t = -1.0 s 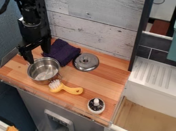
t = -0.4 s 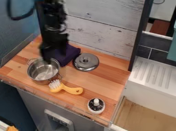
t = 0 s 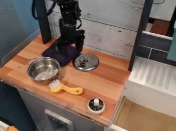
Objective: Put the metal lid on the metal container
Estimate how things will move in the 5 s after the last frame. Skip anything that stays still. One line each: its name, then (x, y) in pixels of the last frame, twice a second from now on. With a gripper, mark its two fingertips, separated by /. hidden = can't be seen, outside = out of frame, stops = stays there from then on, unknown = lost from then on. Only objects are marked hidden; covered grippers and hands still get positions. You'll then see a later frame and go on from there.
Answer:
metal lid: (86, 62) (86, 62) (86, 62) (86, 61) (87, 61) (87, 61) (71, 55) (44, 60) (34, 66) (38, 68) (42, 68)
black robot gripper: (64, 58)/(79, 52) (75, 59)/(90, 54) (83, 61)/(96, 57) (84, 62)/(92, 59) (85, 61)/(91, 59) (85, 60)/(91, 58) (68, 54)/(75, 52) (41, 60)/(47, 57) (31, 66)/(38, 63) (36, 68)/(42, 65) (39, 68)/(45, 66)

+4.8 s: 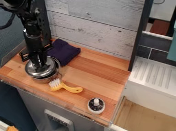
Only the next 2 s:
metal lid: (40, 67) (44, 69) (46, 69) (48, 68) (49, 68)
black robot gripper: (37, 67)/(43, 65) (41, 69)/(47, 67) (43, 69)/(48, 66) (43, 68)/(49, 65) (43, 67)/(49, 65)

